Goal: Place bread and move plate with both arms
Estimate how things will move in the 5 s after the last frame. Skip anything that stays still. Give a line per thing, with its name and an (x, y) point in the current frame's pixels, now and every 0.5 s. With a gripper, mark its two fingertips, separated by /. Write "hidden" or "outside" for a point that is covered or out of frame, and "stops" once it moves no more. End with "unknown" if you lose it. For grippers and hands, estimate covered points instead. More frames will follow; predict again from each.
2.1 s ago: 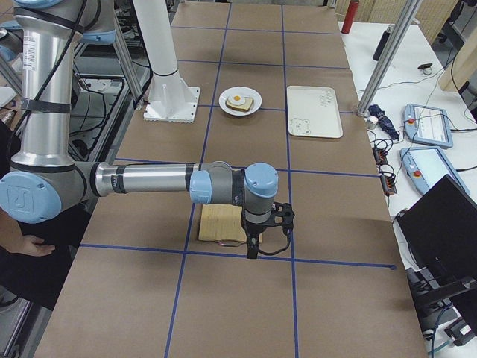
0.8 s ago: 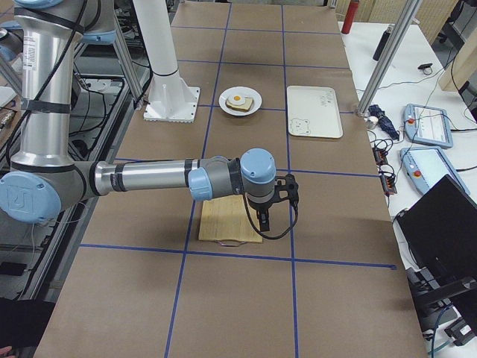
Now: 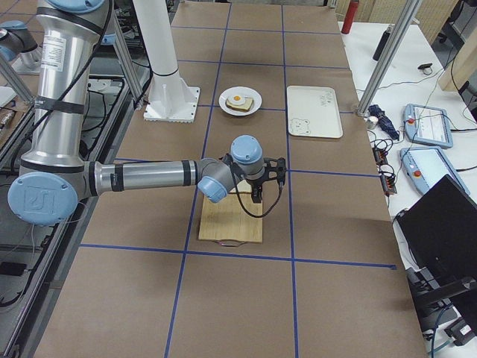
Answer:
plain bread slice: (236, 186) (236, 186) (236, 186) (236, 186) (236, 186) (236, 186) (236, 186) (243, 178) (263, 155) (261, 134) (258, 114)
robot's right gripper: (260, 176)/(259, 198) (255, 176)/(253, 195) (245, 184)/(243, 197) (237, 188)/(236, 199) (235, 189)/(235, 197) (234, 192)/(234, 193) (236, 188)/(236, 189) (241, 182)/(242, 183) (257, 162)/(257, 163) (270, 130)/(270, 131) (265, 106)/(265, 107)

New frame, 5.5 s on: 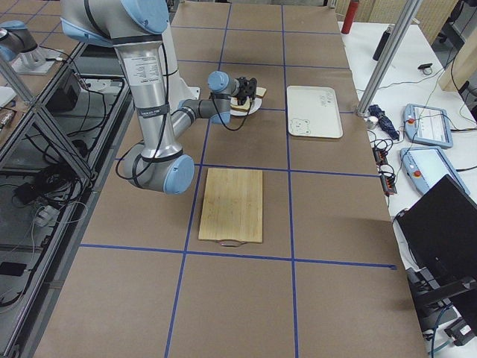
plain bread slice: (256, 92) (248, 95) (241, 98) stops
robot's left gripper: outside outside outside outside outside outside (279, 11)/(275, 13) (267, 35)/(265, 34) (252, 63)/(251, 61) (240, 80)/(240, 78) (238, 86)/(239, 84)
robot's right gripper: (248, 96)/(248, 97) (235, 99)/(235, 100) (239, 100)/(239, 103) (261, 95)/(258, 111) (287, 120)/(285, 137) (282, 176)/(286, 195) (253, 224)/(259, 249) (235, 239)/(237, 266) stops

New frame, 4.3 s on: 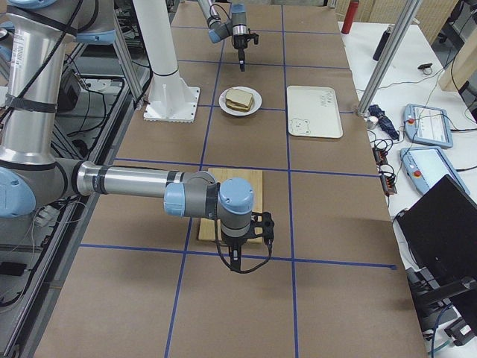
plain bread slice: (238, 97) (238, 97) (238, 97) (238, 97) (238, 97) (238, 98) (238, 99) (237, 100) (237, 100) (243, 96) (256, 92)
round white plate: (240, 101) (240, 101) (240, 101) (240, 101) (240, 101) (240, 102) (239, 103) (239, 104) (239, 104) (244, 101) (258, 96)
bread slice with fried egg: (239, 102) (239, 102) (239, 102) (239, 102) (239, 102) (239, 103) (239, 104) (237, 105) (237, 105) (243, 102) (257, 97)
robot's left gripper: (243, 74)/(242, 71) (239, 85)/(239, 83) (238, 87)/(238, 86) (239, 90)/(239, 89) (239, 92)/(239, 91) (238, 94)/(238, 93) (235, 96)/(236, 95) (234, 94)/(234, 94) (233, 92)/(233, 92) (237, 90)/(237, 90) (254, 85)/(254, 85)

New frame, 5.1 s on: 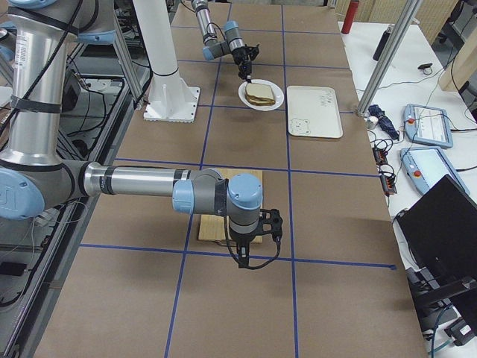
plain bread slice: (259, 91) (279, 95) (300, 99) (320, 104) stops
round white plate: (261, 95) (281, 98) (301, 102) (320, 106) stops
bread slice with fried egg: (260, 96) (280, 100) (300, 104) (320, 108) stops
robot's left gripper: (259, 83)/(259, 83) (288, 86)/(289, 85) (303, 98)/(304, 97) (302, 102)/(304, 101) (288, 96)/(297, 91) (276, 85)/(281, 83) (274, 65)/(270, 73) (289, 37)/(282, 47) (292, 14)/(285, 24) (285, 5)/(280, 14) outside/(273, 2)

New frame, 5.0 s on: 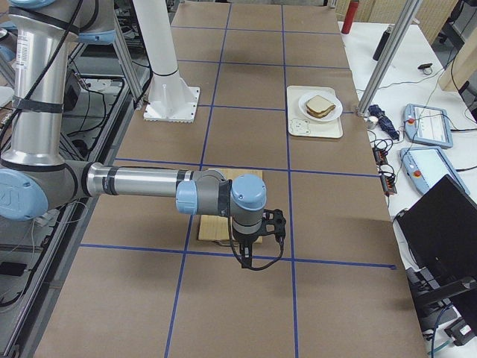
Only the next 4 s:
robot's left gripper: outside/(273, 3) outside/(270, 1) outside/(266, 2) stops

